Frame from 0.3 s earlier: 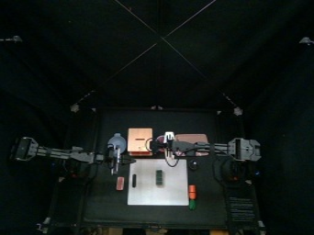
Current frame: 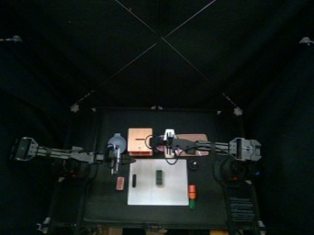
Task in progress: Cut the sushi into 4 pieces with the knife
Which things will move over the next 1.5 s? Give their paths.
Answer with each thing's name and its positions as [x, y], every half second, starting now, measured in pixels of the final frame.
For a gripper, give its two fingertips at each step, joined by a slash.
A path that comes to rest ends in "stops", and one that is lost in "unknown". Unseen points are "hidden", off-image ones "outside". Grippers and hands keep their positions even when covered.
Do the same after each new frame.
red knife: [144, 151] [155, 152] [162, 159] [162, 164]
left gripper: [136, 162]/[136, 160] [135, 161]/[135, 159] [136, 166]/[135, 153] [144, 170]/[142, 154]
right gripper: [151, 152]/[151, 149] [162, 152]/[162, 150] [169, 160]/[169, 157] [169, 164]/[169, 162]

